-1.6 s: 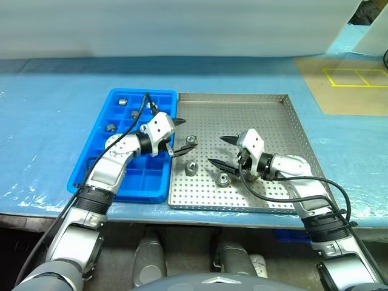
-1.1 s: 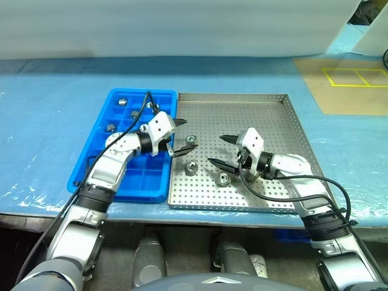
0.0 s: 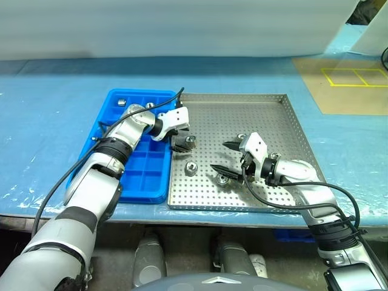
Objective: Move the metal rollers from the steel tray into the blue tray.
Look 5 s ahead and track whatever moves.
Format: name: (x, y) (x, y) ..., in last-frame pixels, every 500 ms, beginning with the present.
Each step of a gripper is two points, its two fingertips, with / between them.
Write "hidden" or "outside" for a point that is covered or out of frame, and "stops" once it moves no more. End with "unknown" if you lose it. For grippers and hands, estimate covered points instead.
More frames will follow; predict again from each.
metal roller: (190, 142) (195, 140) (200, 139) (202, 137) (199, 134) (197, 133) (197, 133) (180, 104) (140, 113) (119, 140) hidden
metal roller: (191, 169) (194, 169) (198, 169) (199, 169) (193, 170) (193, 169) (193, 169) (194, 169) (198, 169) stops
metal roller: (222, 179) (226, 180) (229, 180) (230, 181) (225, 181) (225, 181) (225, 181) (226, 181) (230, 181) stops
metal roller: hidden hidden hidden hidden hidden hidden hidden (255, 176) (259, 178) (262, 179) (262, 178)
metal roller: (241, 139) hidden hidden hidden (244, 139) (245, 139) (244, 139) hidden (253, 142) stops
metal roller: (274, 158) (278, 160) (282, 161) (283, 161) (278, 159) (278, 159) (278, 158) hidden hidden hidden hidden
left gripper: (189, 129)/(190, 150) (193, 129)/(195, 149) (197, 130)/(200, 148) (201, 126)/(205, 143) (205, 123)/(209, 140) (201, 130)/(202, 142) (202, 130)/(202, 139) (181, 99)/(190, 105) (137, 109)/(149, 111) (114, 137)/(128, 136) (120, 136)/(144, 137)
right gripper: (222, 144)/(210, 165) (222, 143)/(210, 165) (222, 143)/(210, 164) (223, 144)/(210, 165) (224, 145)/(211, 166) (224, 145)/(212, 166) (224, 145)/(212, 166) (218, 139)/(206, 161) (206, 133)/(196, 155) (201, 132)/(193, 155) (206, 134)/(198, 157)

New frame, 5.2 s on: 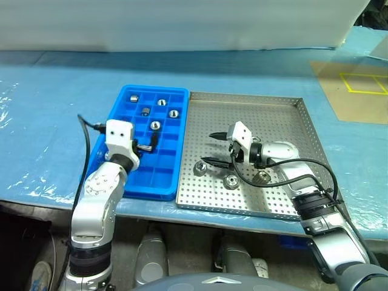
metal roller: hidden hidden hidden hidden (103, 161) hidden hidden hidden hidden hidden (92, 165)
metal roller: (200, 169) (196, 169) (192, 169) (191, 168) (198, 167) (181, 131) (144, 121) hidden hidden hidden (116, 150)
metal roller: (232, 182) (227, 180) (223, 179) (222, 178) (223, 179) (225, 180) (231, 182) (235, 183) (231, 182) (223, 179) (215, 177)
metal roller: (262, 178) (257, 176) (252, 174) (251, 173) (251, 173) (254, 175) (261, 178) (266, 180) (261, 178) (251, 174) (243, 170)
metal roller: (255, 142) (249, 140) (243, 139) (241, 139) (241, 140) hidden (258, 143) (258, 143) (252, 142) (241, 139) (232, 136)
left gripper: (124, 130)/(156, 133) (158, 136)/(176, 148) (192, 142)/(196, 164) (195, 154)/(192, 174) (199, 158)/(197, 174) (178, 126)/(186, 134) (138, 118)/(151, 121) (122, 124)/(145, 127) (147, 134)/(170, 143) (190, 153)/(200, 170) (221, 169)/(221, 193)
right gripper: (209, 135)/(201, 158) (219, 142)/(210, 166) (230, 150)/(220, 174) (236, 152)/(226, 176) (234, 149)/(223, 173) (223, 143)/(214, 167) (210, 141)/(205, 165) (207, 143)/(203, 167) (223, 147)/(216, 171) (248, 154)/(236, 177) (269, 161)/(253, 182)

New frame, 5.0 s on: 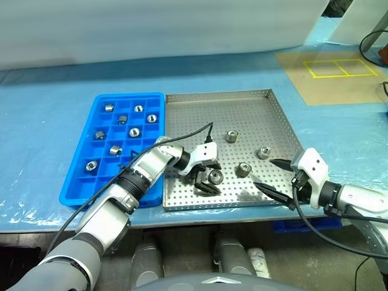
metal roller: (92, 165) (92, 165) (102, 159) (116, 152) hidden (115, 152) (104, 158) (102, 159) (105, 156) (114, 151) (123, 147)
metal roller: (116, 150) (117, 150) hidden (142, 139) (144, 139) hidden (127, 144) (126, 144) (129, 143) (137, 140) (147, 137)
metal roller: (215, 177) (206, 152) (175, 135) (134, 153) hidden hidden hidden hidden hidden hidden (136, 170)
metal roller: (243, 170) (244, 170) (253, 174) (265, 180) (268, 182) (264, 179) (253, 174) (245, 165) (206, 145) (165, 140) (159, 150)
metal roller: (232, 136) (232, 137) hidden hidden hidden hidden (243, 139) (242, 139) hidden (258, 144) (263, 146)
metal roller: (264, 153) hidden (284, 164) hidden hidden hidden hidden hidden hidden (291, 166) (296, 169)
left gripper: (221, 169)/(221, 193) (210, 145)/(215, 160) (174, 129)/(186, 135) (129, 149)/(145, 149) (119, 156)/(143, 158) (173, 128)/(192, 141) (204, 141)/(214, 162) (199, 146)/(208, 168) (182, 150)/(194, 169) (154, 156)/(172, 171) (138, 159)/(160, 173)
right gripper: (269, 161)/(253, 182) (247, 150)/(235, 173) (223, 141)/(216, 165) (206, 141)/(203, 165) (204, 142)/(201, 166) (226, 144)/(220, 167) (247, 159)/(238, 181) (242, 156)/(235, 172) (204, 138)/(199, 151) (161, 134)/(158, 148) (149, 136)/(146, 155)

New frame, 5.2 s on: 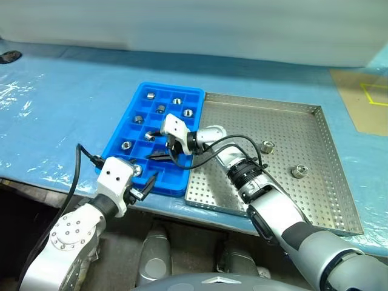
metal roller: (127, 145) (119, 149) (104, 156) (105, 156) (107, 155) (116, 150) (122, 147) (116, 150) (104, 157) stops
metal roller: (150, 136) hidden (128, 143) (129, 143) (130, 142) (138, 139) (146, 137) (138, 139) (127, 144) stops
metal roller: (162, 154) hidden hidden hidden hidden hidden (160, 153) hidden hidden hidden (144, 158)
metal roller: (267, 147) hidden (245, 140) (242, 136) (211, 116) (181, 122) (178, 139) (170, 140) (159, 142) hidden hidden
metal roller: (299, 172) hidden (276, 158) (276, 159) (278, 160) (289, 164) (295, 168) (287, 164) (275, 156) (266, 151) (257, 145)
left gripper: (136, 159)/(158, 172) (168, 135)/(184, 150) (188, 134)/(202, 152) (188, 136)/(201, 154) (176, 137)/(192, 153) (162, 145)/(180, 160) (152, 149)/(170, 163) (175, 138)/(190, 153) (198, 141)/(210, 160) (198, 141)/(210, 161) (194, 142)/(206, 161)
right gripper: (149, 134)/(145, 157) (217, 117)/(206, 133) (246, 130)/(235, 137) (241, 131)/(232, 139) (206, 113)/(198, 122) (174, 116)/(167, 130) (167, 124)/(157, 146) (227, 126)/(215, 144) (270, 144)/(253, 158) (257, 141)/(244, 151) (238, 134)/(231, 140)

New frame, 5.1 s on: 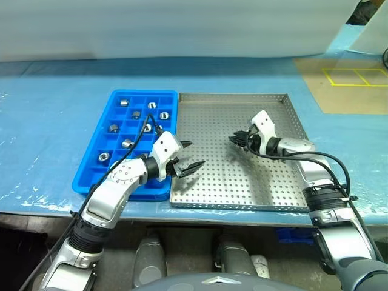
metal roller: (104, 157) (108, 155) (110, 154) (110, 154) (109, 155) (108, 155) (107, 155) (112, 153) (122, 147) (128, 145) (120, 149)
metal roller: (128, 144) (131, 142) (133, 142) (133, 142) (132, 142) (131, 142) (130, 142) (135, 141) (146, 138) (151, 136) (143, 138)
metal roller: (144, 158) (147, 156) (149, 156) (149, 156) (148, 156) (147, 156) (146, 156) (151, 156) (160, 154) (165, 152) (166, 152)
metal roller: (255, 144) (255, 145) (255, 146) (255, 148) (255, 151) (253, 147) (249, 139) (206, 127) (173, 147) (173, 169) (169, 175)
left gripper: (193, 142)/(206, 161) (189, 145)/(202, 164) (189, 145)/(202, 164) (189, 145)/(203, 164) (189, 145)/(203, 164) (190, 146)/(203, 165) (188, 147)/(201, 165) (164, 153)/(181, 169) (143, 169)/(163, 184) (140, 160)/(160, 176) (149, 137)/(168, 152)
right gripper: (234, 133)/(229, 138) (238, 127)/(225, 136) (241, 132)/(233, 139) (245, 134)/(234, 142) (247, 134)/(234, 146) (250, 136)/(238, 148) (247, 135)/(238, 144) (205, 122)/(198, 133) (171, 141)/(170, 154) (171, 138)/(171, 154) (199, 120)/(192, 136)

